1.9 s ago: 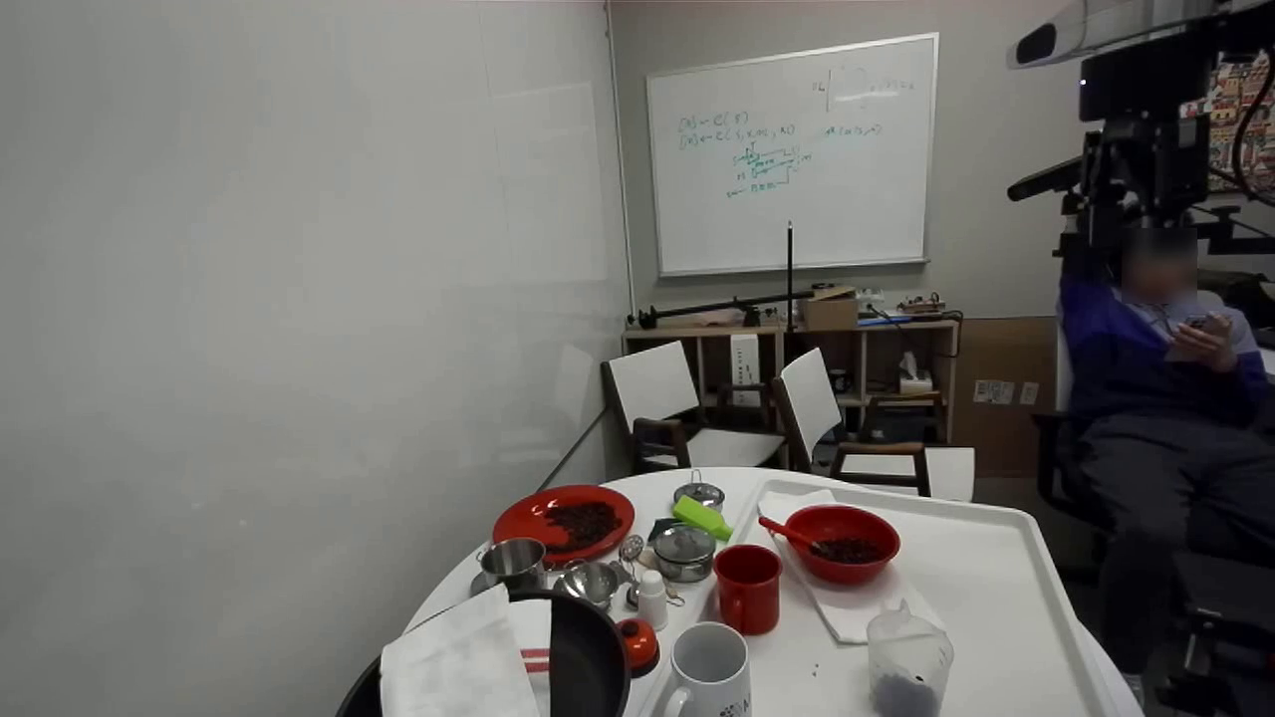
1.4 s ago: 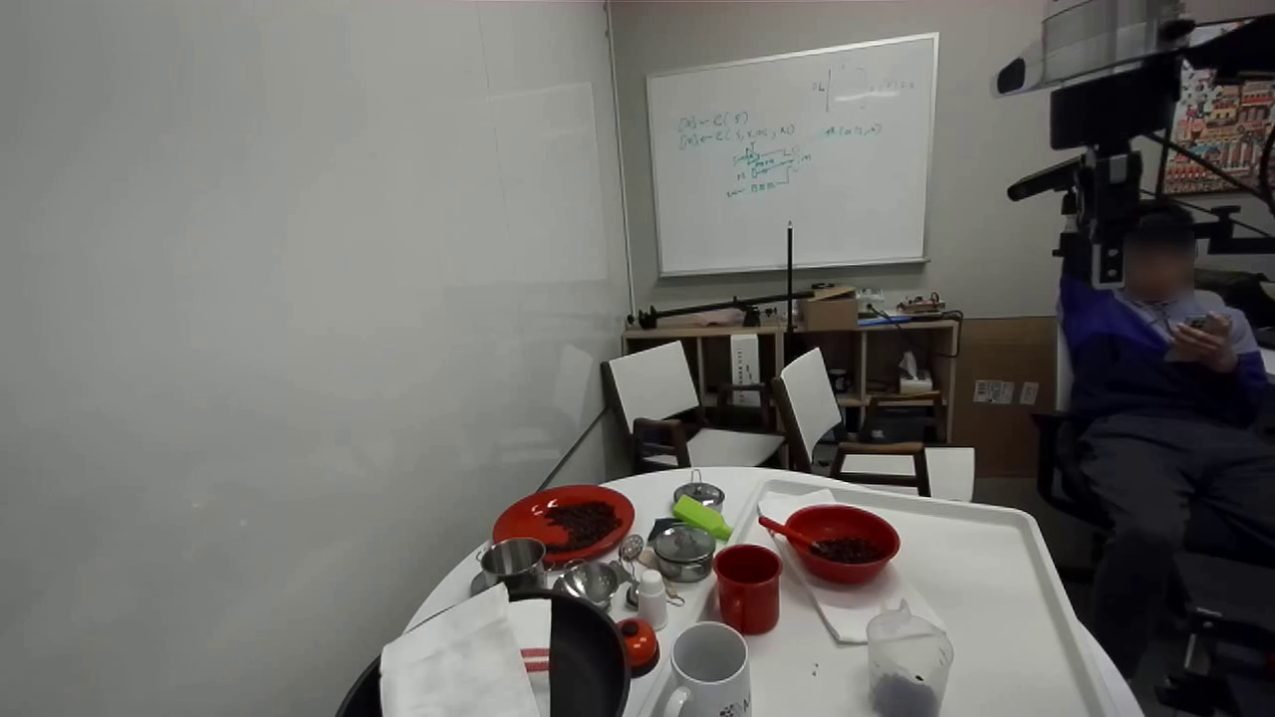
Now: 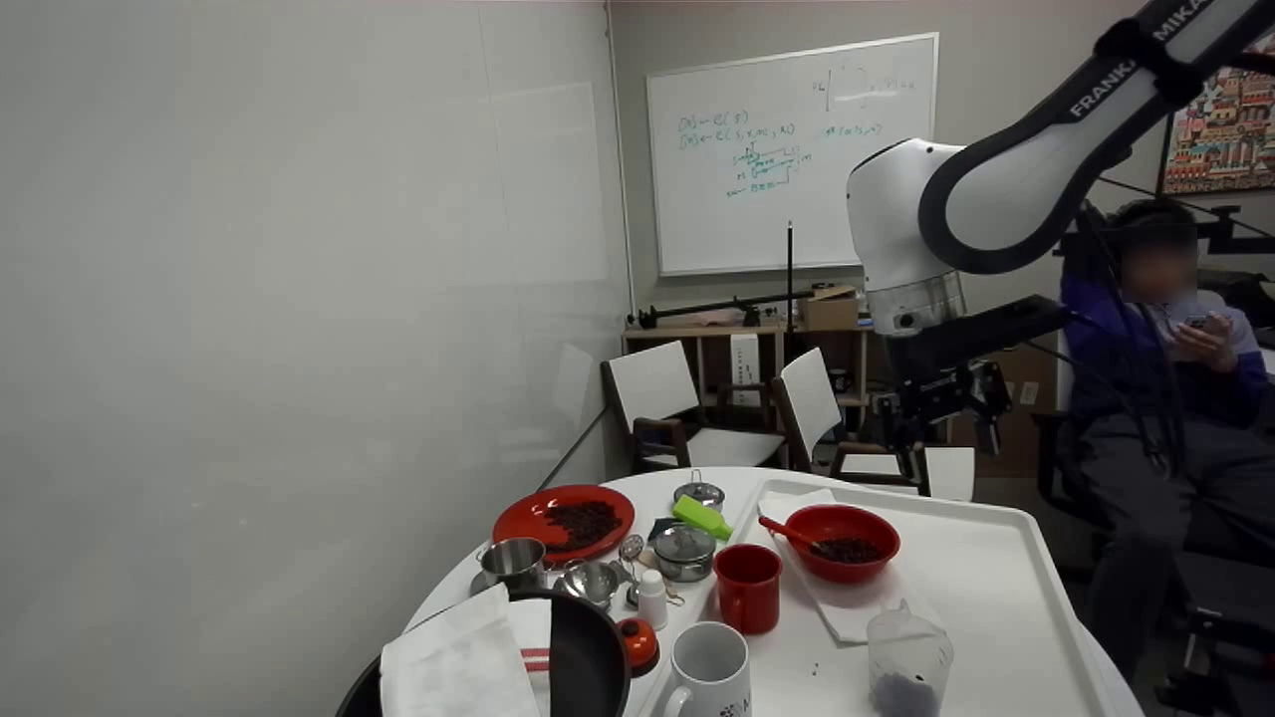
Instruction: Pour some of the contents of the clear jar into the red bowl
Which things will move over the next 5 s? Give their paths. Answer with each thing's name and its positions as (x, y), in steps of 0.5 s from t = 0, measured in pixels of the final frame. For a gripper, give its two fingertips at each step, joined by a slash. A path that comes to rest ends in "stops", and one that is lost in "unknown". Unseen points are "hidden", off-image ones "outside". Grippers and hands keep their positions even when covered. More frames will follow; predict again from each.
clear plastic measuring cup: (908, 663) (908, 663) (908, 663) (908, 663) (908, 663) (913, 666) (938, 682) (933, 685) (932, 669) (934, 588) (916, 507)
gripper: (986, 455)/(916, 479) (983, 462)/(912, 485) (989, 482)/(922, 512) (949, 559)/(889, 601) (915, 566)/(845, 590) (940, 589)/(868, 613) (934, 628)/(892, 647) (924, 636)/(903, 645) (919, 618)/(899, 628) (919, 535)/(901, 547) (898, 450)/(882, 460)

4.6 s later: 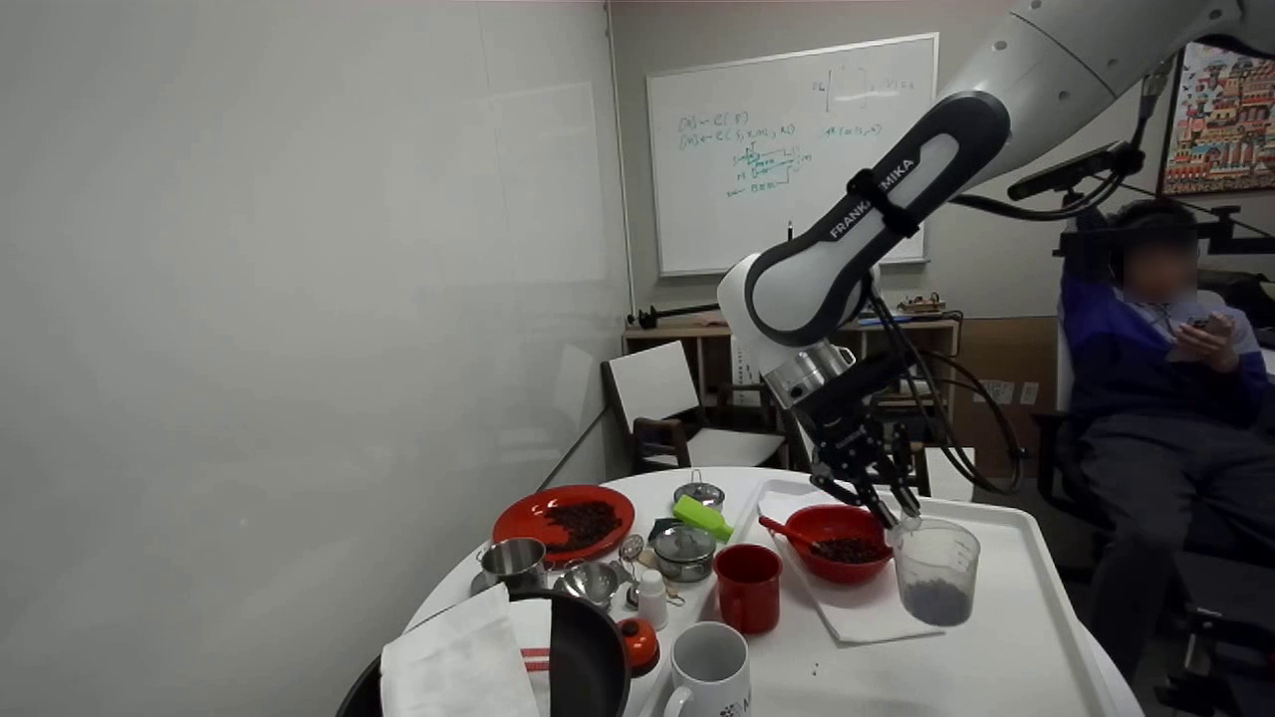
clear plastic measuring cup: (934, 570) (912, 492) (883, 465) (845, 493) (833, 504) (850, 465) (866, 453) (880, 444) (867, 439) (855, 434) (845, 430)
gripper: (914, 516)/(897, 527) (898, 440)/(882, 449) (896, 417)/(880, 425) (848, 447)/(830, 455) (836, 455)/(819, 462) (860, 422)/(843, 427) (874, 409)/(858, 413) (890, 402)/(875, 404) (897, 395)/(883, 397) (866, 399)/(853, 400) (848, 393)/(834, 393)

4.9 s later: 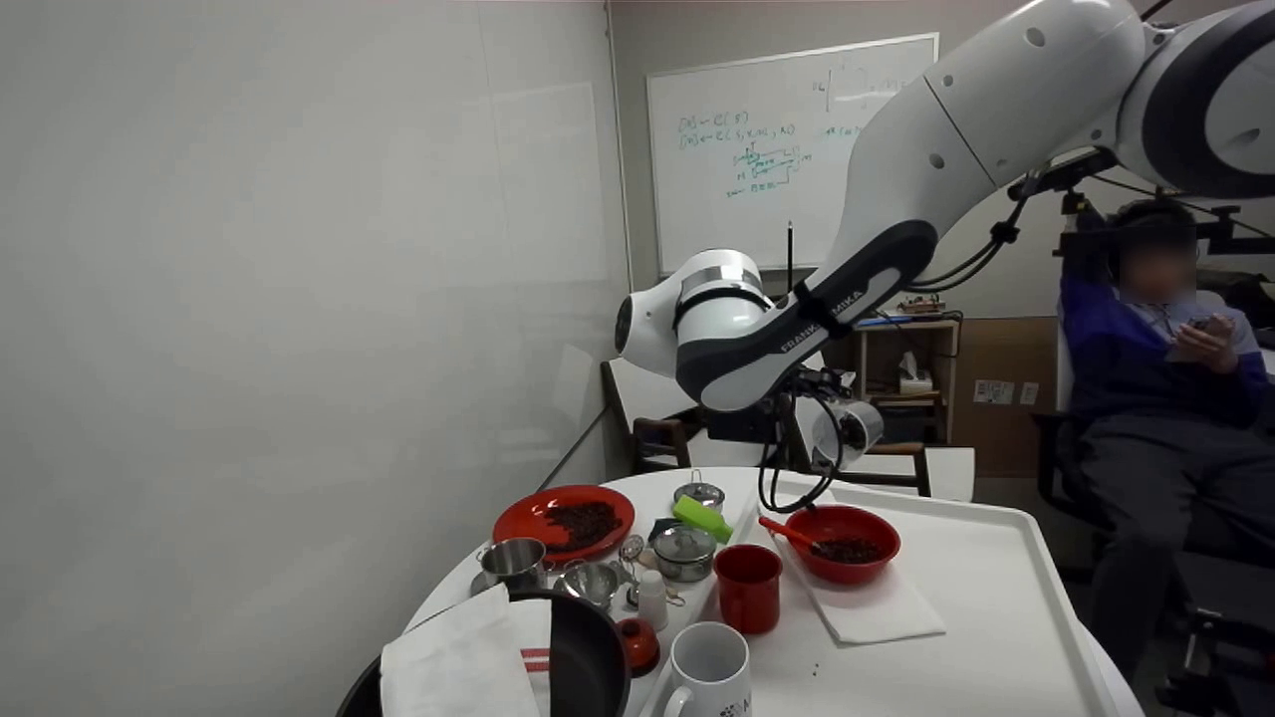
clear plastic measuring cup: (845, 430) (851, 426) (859, 416) (852, 413) (849, 416) (849, 456) (849, 487) (849, 476) (854, 515) (883, 603) (914, 661)
gripper: (849, 394)/(835, 394) (850, 387)/(837, 387) (857, 383)/(844, 383) (851, 378)/(838, 378) (846, 383)/(833, 383) (840, 419)/(827, 424) (839, 447)/(827, 456) (834, 422)/(821, 435) (823, 467)/(810, 483) (831, 549)/(821, 567) (875, 613)/(863, 631)

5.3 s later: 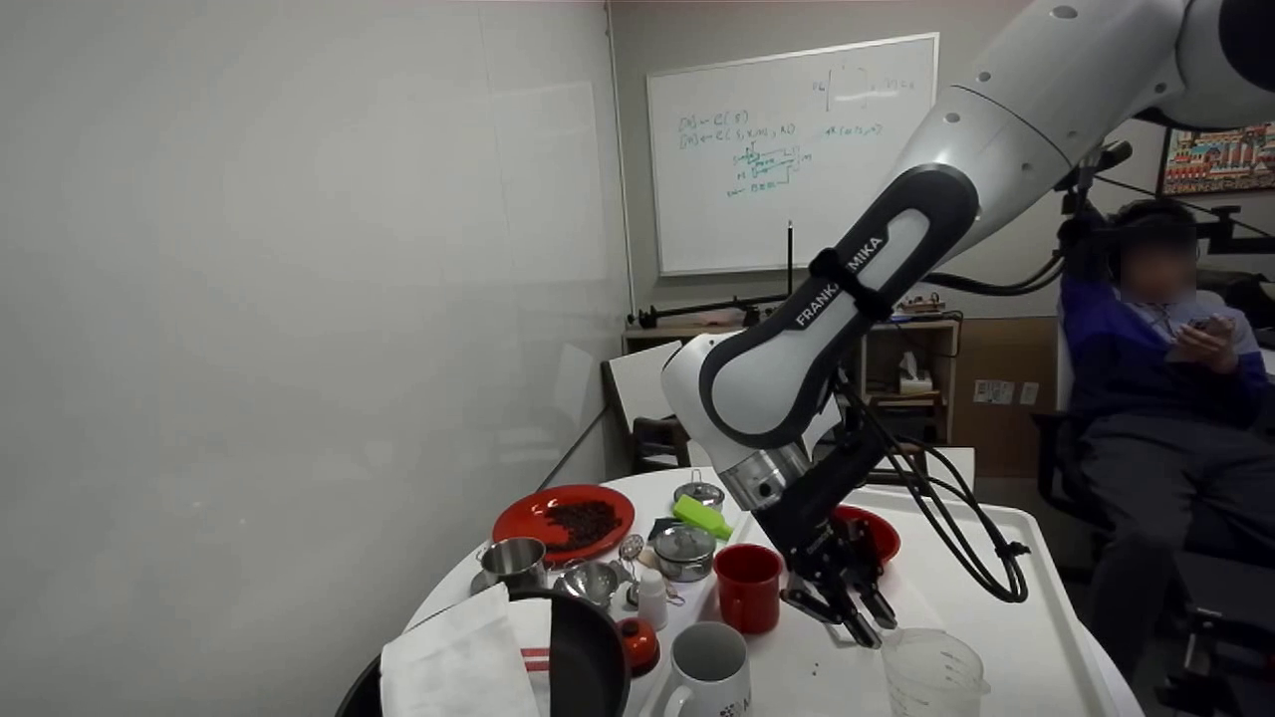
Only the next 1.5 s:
gripper: (889, 626)/(876, 643) (901, 625)/(887, 641) (905, 624)/(883, 647) (912, 598)/(864, 647)

